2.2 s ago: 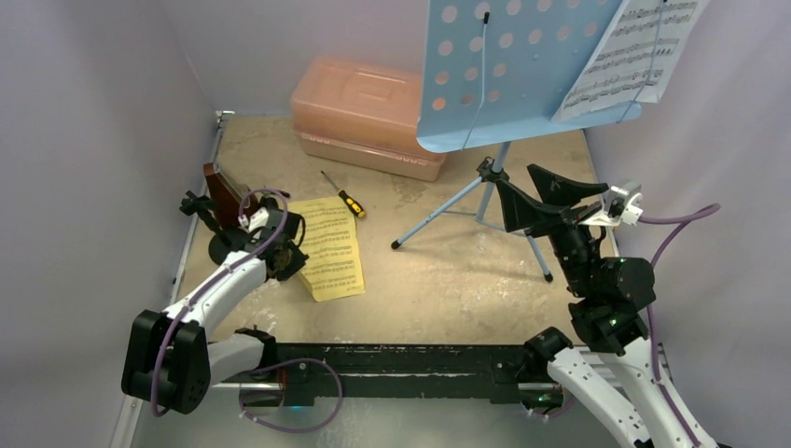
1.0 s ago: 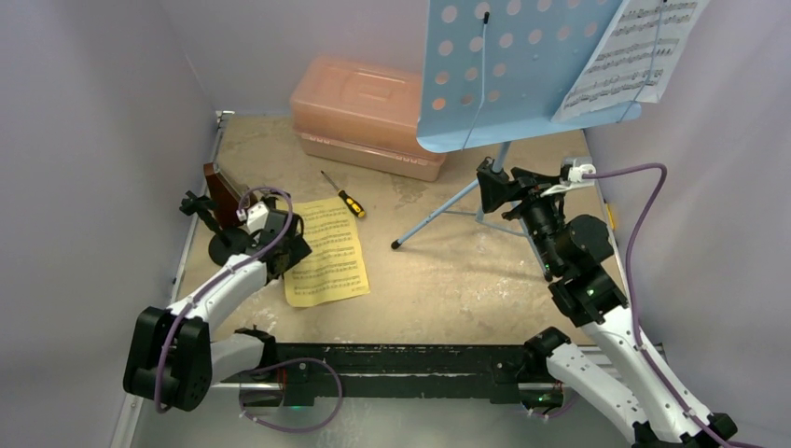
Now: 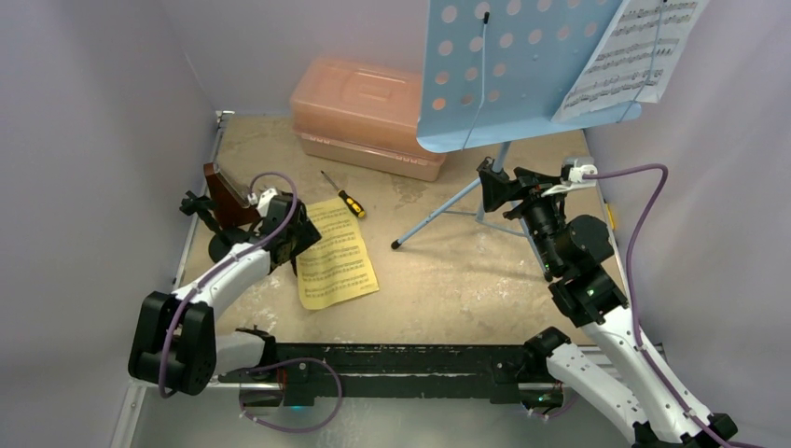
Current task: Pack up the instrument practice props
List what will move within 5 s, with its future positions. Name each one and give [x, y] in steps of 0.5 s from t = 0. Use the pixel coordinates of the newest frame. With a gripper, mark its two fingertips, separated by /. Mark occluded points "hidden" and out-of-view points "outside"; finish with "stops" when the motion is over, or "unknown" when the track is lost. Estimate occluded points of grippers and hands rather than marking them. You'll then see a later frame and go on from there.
white music sheet: [634, 52] [634, 52] [634, 52] [634, 52] [634, 52] [634, 51] [640, 50] [652, 52] [656, 52] [651, 53] [645, 52]
light blue music stand: [517, 101] [517, 101] [517, 101] [517, 101] [517, 101] [517, 101] [521, 96] [531, 90] [534, 89] [531, 93] [527, 97]
robot's left gripper: [299, 247]/[315, 236] [291, 250]/[310, 237] [278, 254]/[301, 238] [276, 206]/[306, 195] [283, 182]/[317, 183] [296, 189]/[330, 197] [295, 190]/[329, 198] [307, 195]/[341, 206] [340, 192]/[367, 215] [363, 178]/[383, 208] [378, 156]/[394, 191]
robot's right gripper: [484, 169]/[516, 166] [485, 169]/[516, 167] [485, 170]/[516, 170] [476, 175]/[506, 179] [487, 165]/[518, 171] [483, 156]/[508, 159] [500, 147]/[506, 148] [511, 145]/[517, 147] [508, 146]/[515, 151] [501, 146]/[516, 157] [494, 151]/[518, 164]

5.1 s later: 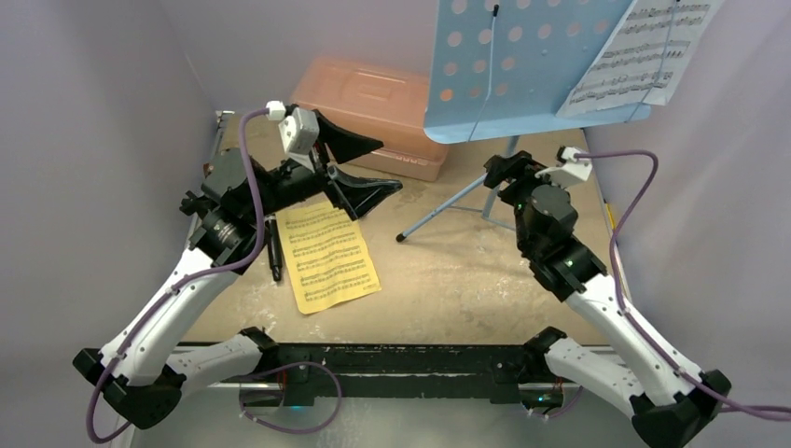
white music sheet: [643, 52] [644, 52] [646, 52] [644, 48] [638, 48] [626, 47] stops
light blue music stand: [525, 98] [526, 97] [526, 96] [523, 89] [519, 88] [516, 83] stops
robot's left gripper: [386, 147]/[401, 182] [486, 171]/[503, 213] [515, 139]/[548, 176] [489, 111]/[522, 142] [492, 116]/[519, 149] [470, 89]/[496, 121] [499, 79]/[525, 114] [524, 74]/[551, 106] [535, 69]/[560, 97] [541, 72]/[561, 94] [543, 68]/[563, 90]
robot's right gripper: [497, 156]/[524, 169] [533, 153]/[568, 166] [547, 137]/[590, 151] [529, 111]/[576, 124] [529, 116]/[578, 125] [622, 124]/[668, 150] [570, 86]/[619, 104] [601, 71]/[649, 90] [607, 62]/[639, 74] [619, 78]/[619, 78] [615, 78]/[615, 78]

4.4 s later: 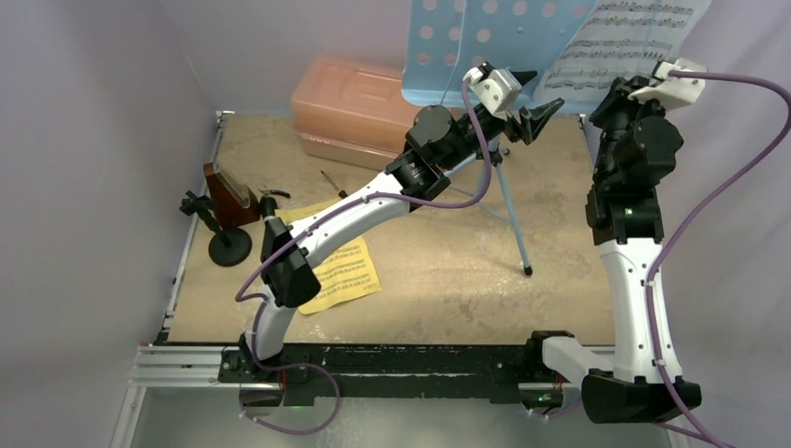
white music sheet: [623, 46] [627, 46] [628, 46] [609, 48] [568, 49] [540, 85] [506, 143] [444, 195] [424, 212] [411, 281] [405, 280]
robot's left gripper: [540, 72]/[562, 96] [543, 69]/[564, 91] [550, 76]/[550, 76] [530, 80]/[530, 80] [493, 81]/[493, 81] [435, 73]/[435, 73] [399, 111]/[399, 111] [375, 134]/[375, 134] [368, 169]/[368, 169] [376, 230]/[376, 230] [352, 250]/[352, 250]
robot's right gripper: [619, 77]/[620, 77] [616, 79]/[616, 79] [614, 78]/[614, 78] [617, 81]/[617, 81] [617, 82]/[617, 82] [614, 81]/[618, 83] [602, 81]/[636, 93] [599, 83]/[640, 95] [577, 102]/[621, 110] [553, 124]/[594, 128] [549, 128]/[589, 131]

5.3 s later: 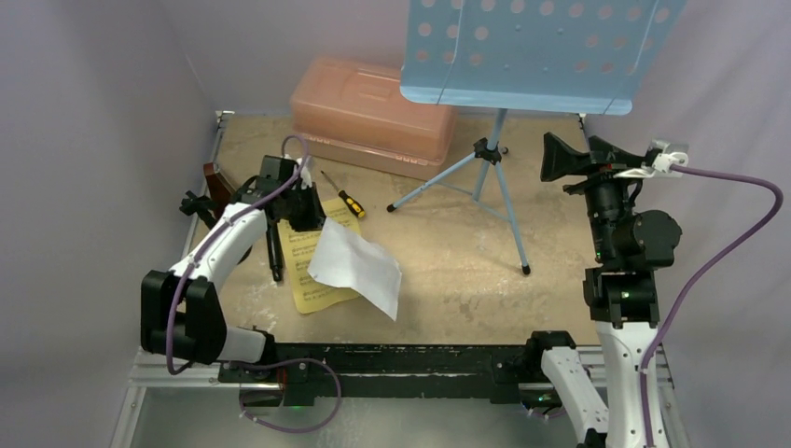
yellow music sheet: [328, 255] [328, 255] [328, 255] [328, 255] [328, 255] [328, 255] [328, 255] [334, 256] [340, 257] [344, 258] [349, 260]
white music sheet: [356, 265] [358, 234] [355, 235] [361, 211] [342, 184] [314, 210] [292, 231] [295, 244] [303, 249] [311, 252] [318, 254]
robot's left gripper: [332, 227]/[332, 227] [325, 230]/[325, 230] [323, 231]/[323, 231] [324, 225]/[324, 225] [309, 224]/[309, 224] [287, 246]/[287, 246] [292, 265]/[292, 265] [300, 283]/[300, 283] [299, 287]/[299, 287] [319, 288]/[319, 288] [328, 289]/[328, 289]
robot's right gripper: [550, 132]/[590, 134] [534, 142]/[573, 138] [503, 163]/[537, 150] [496, 171]/[530, 156] [494, 172]/[528, 157] [491, 175]/[525, 159] [490, 176]/[525, 160] [490, 175]/[524, 159] [488, 173]/[522, 159] [485, 172]/[519, 158] [479, 176]/[511, 160]

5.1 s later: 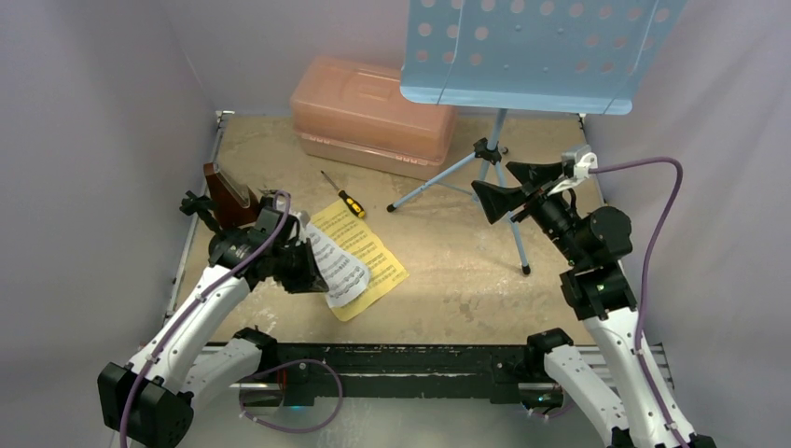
white music sheet: [320, 255] [319, 256] [318, 255] [318, 256] [318, 256] [320, 256] [326, 254] [338, 256] [346, 260] stops
robot's left gripper: [328, 289]/[328, 289] [322, 293]/[322, 293] [322, 292]/[322, 292] [322, 294]/[322, 294] [322, 294]/[322, 294] [322, 295]/[322, 295] [322, 296]/[322, 296] [330, 299]/[330, 299] [312, 300]/[335, 291] [303, 286]/[330, 277] [286, 246]/[320, 238]
robot's right gripper: [475, 180]/[506, 163] [446, 203]/[471, 185] [391, 240]/[411, 230] [371, 270]/[385, 264] [362, 262]/[370, 259] [369, 262]/[369, 262] [377, 258]/[377, 258] [394, 262]/[394, 262] [400, 261]/[400, 261] [405, 264]/[407, 264] [397, 271]/[409, 267]

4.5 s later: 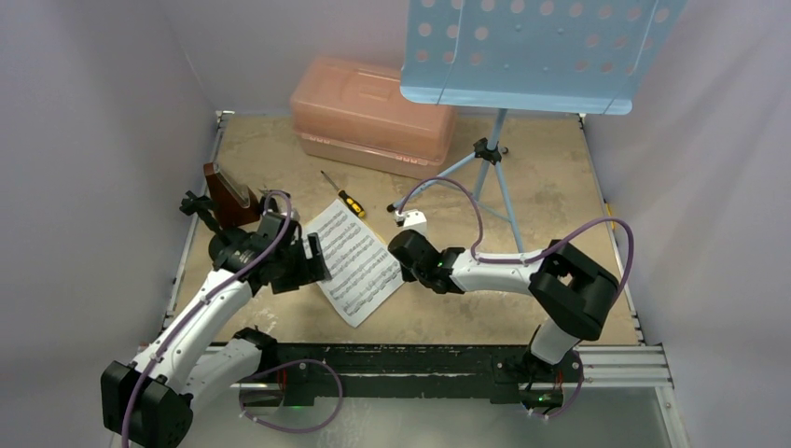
light blue music stand: [514, 82] [514, 82] [514, 82] [514, 82] [514, 82] [514, 82] [514, 82] [518, 83] [523, 86] [511, 92] [515, 103]
robot's left gripper: [303, 286]/[330, 277] [285, 243]/[320, 235] [261, 217]/[300, 210] [248, 219]/[288, 210] [259, 219]/[299, 215] [260, 219]/[300, 215] [259, 221]/[298, 217] [259, 221]/[298, 217] [260, 222]/[299, 218] [260, 222]/[299, 219] [285, 221]/[321, 222]
robot's right gripper: [405, 264]/[408, 264] [396, 274]/[408, 270] [362, 311]/[374, 304] [348, 308]/[364, 300] [373, 260]/[402, 252] [457, 185]/[494, 199] [486, 139]/[520, 158] [494, 130]/[521, 141] [504, 133]/[509, 135] [492, 135]/[499, 135] [488, 144]/[494, 142]

